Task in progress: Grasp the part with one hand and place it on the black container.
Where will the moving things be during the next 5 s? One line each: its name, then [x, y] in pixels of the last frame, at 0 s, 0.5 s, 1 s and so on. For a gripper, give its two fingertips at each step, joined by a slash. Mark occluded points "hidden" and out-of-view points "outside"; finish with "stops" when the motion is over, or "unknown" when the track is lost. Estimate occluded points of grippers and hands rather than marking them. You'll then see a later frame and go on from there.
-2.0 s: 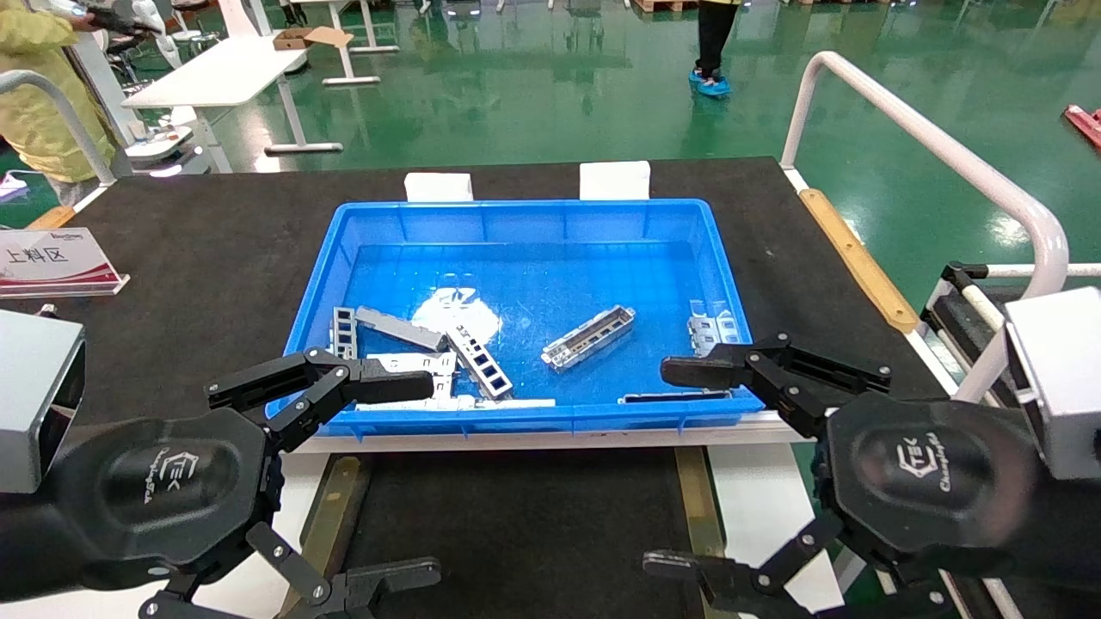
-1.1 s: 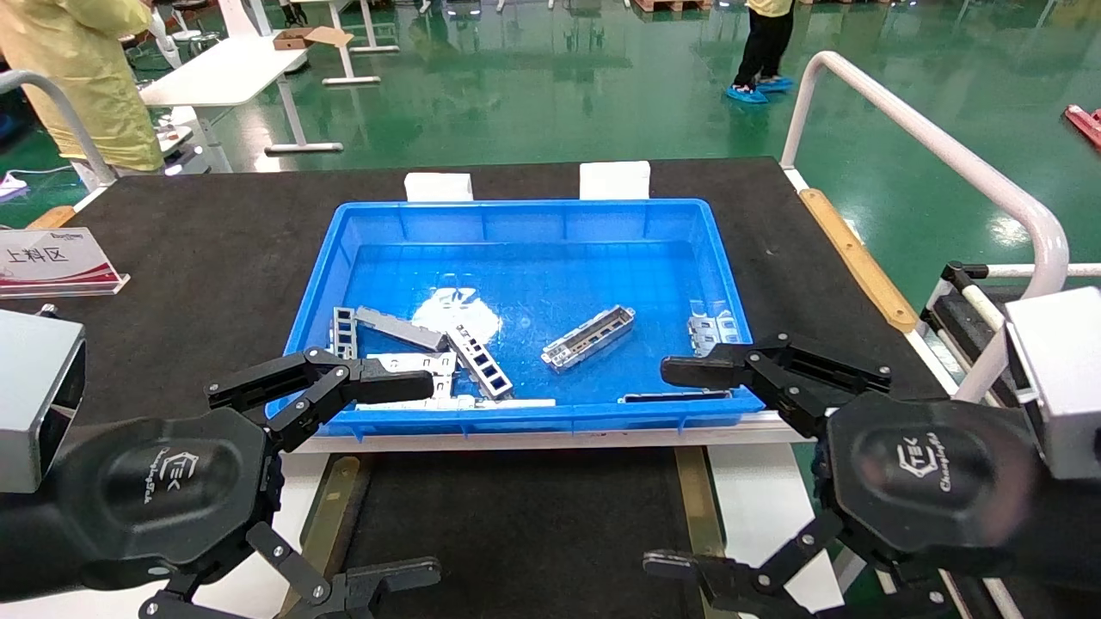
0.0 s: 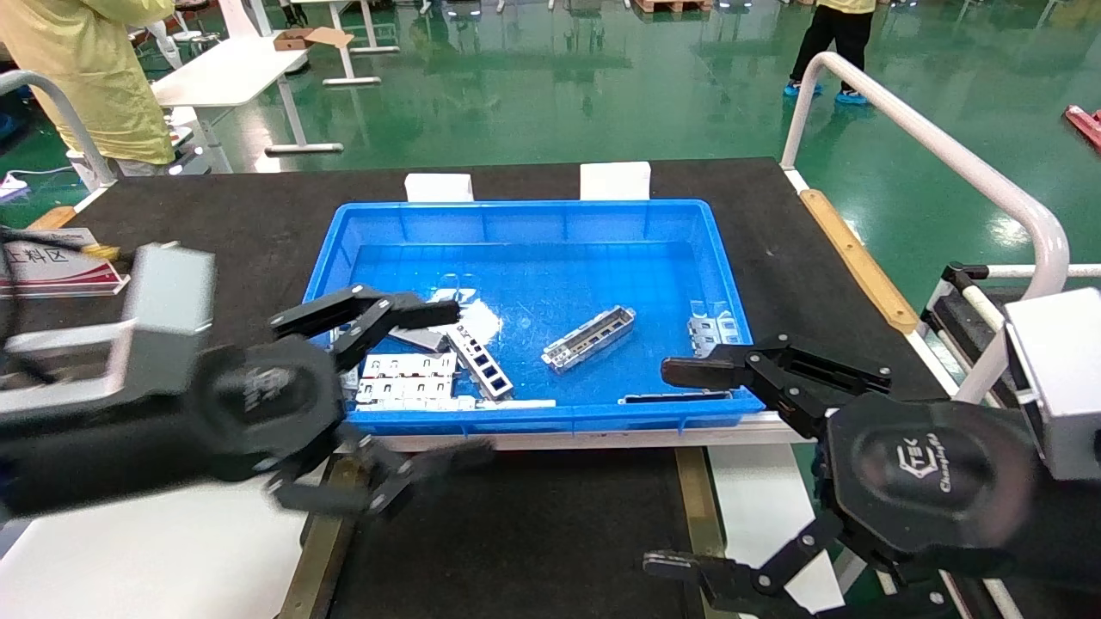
grey metal bracket: [588, 339] [588, 339] [588, 339] [588, 339] [588, 339] [588, 339] [589, 328] [592, 303] [600, 281] [630, 273] [647, 402]
robot's left gripper: [477, 438]/[455, 327] [563, 354]/[531, 280] [615, 310]/[576, 256] [611, 331]/[572, 283] [614, 349]/[573, 304] [603, 355]/[563, 315] [588, 356]/[557, 327] [581, 342]/[566, 328] [588, 283]/[577, 273] [619, 280]/[608, 268] [620, 427]/[613, 409]
robot's right gripper: [717, 546]/[719, 396] [717, 546]/[719, 396] [717, 546]/[719, 396] [717, 546]/[719, 396] [717, 546]/[719, 396] [716, 544]/[717, 398] [703, 523]/[706, 410] [690, 488]/[692, 436] [687, 467]/[688, 454] stops

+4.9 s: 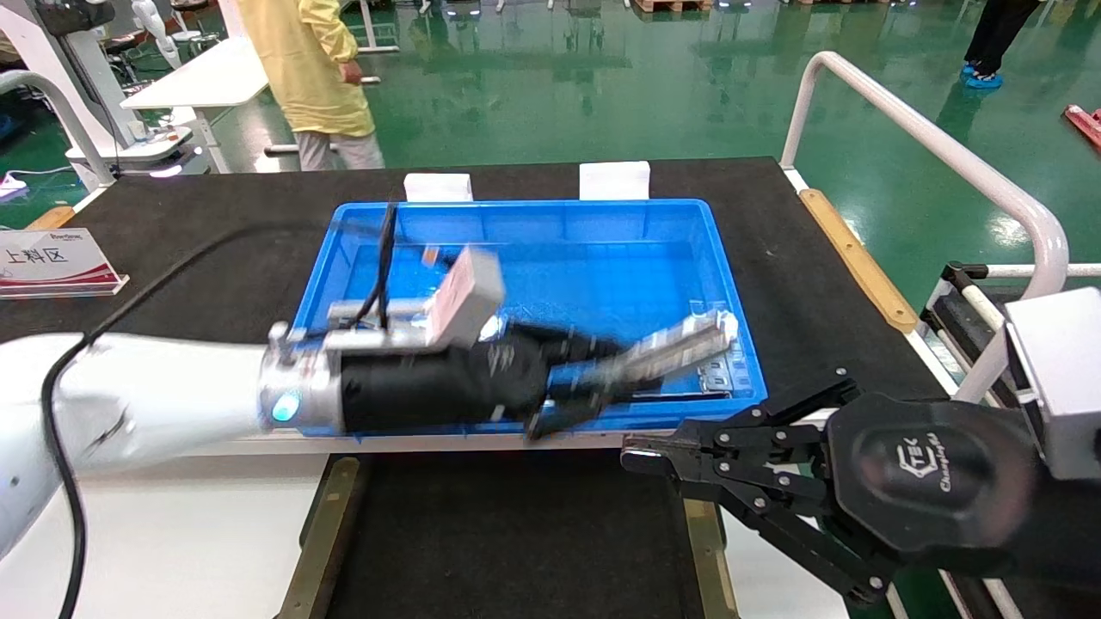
grey metal bracket: [662, 358] [583, 578] [547, 548] [543, 516] [539, 495] [533, 494] [530, 499] [537, 507] stops
robot's left gripper: [629, 386]/[622, 369] [571, 567]/[565, 550] [550, 557]/[540, 549] [549, 519]/[537, 518] [539, 502]/[527, 504] [533, 502]/[521, 504] [532, 505]/[519, 508] [539, 499]/[517, 503] [555, 504]/[516, 501] [557, 547]/[512, 517] [544, 560]/[504, 509]
robot's right gripper: [687, 464]/[687, 457] [687, 464]/[687, 457] [687, 464]/[687, 457] [687, 464]/[687, 457] [687, 464]/[687, 457] [687, 464]/[687, 457] [687, 464]/[688, 457] [688, 478]/[689, 444] [697, 510]/[700, 419] [712, 539]/[714, 401] [717, 546]/[719, 396]

